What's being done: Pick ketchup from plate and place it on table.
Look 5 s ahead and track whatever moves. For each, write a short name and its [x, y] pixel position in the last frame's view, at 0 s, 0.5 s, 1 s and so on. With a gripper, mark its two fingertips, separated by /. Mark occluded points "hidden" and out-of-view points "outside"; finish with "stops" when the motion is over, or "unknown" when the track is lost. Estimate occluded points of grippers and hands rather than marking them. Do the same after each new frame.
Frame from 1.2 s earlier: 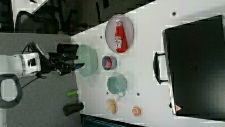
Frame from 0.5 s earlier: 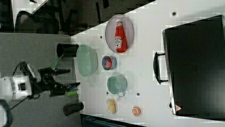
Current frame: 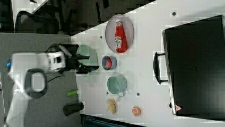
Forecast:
red ketchup bottle: [121, 37] [121, 37] [121, 37] [121, 37] [120, 37] [120, 36] [117, 38] [108, 48] [99, 59] [110, 71] [127, 78]
black robot gripper: [89, 57]/[99, 67] [104, 51]/[113, 58] [113, 46]/[120, 50] [121, 41]/[125, 44] [122, 39]/[126, 41] [123, 36]/[126, 38] [121, 38]/[123, 39] [113, 49]/[116, 50] [104, 61]/[107, 61] [115, 74]/[117, 74] [130, 79]/[133, 80]

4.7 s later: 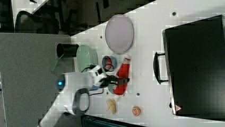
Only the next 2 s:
red ketchup bottle: [122, 77] [130, 78] [135, 79] stops
black robot gripper: [127, 80]/[129, 80] [134, 79]/[136, 80] [127, 78]/[131, 81] [99, 77]/[106, 85] [75, 75]/[86, 88]

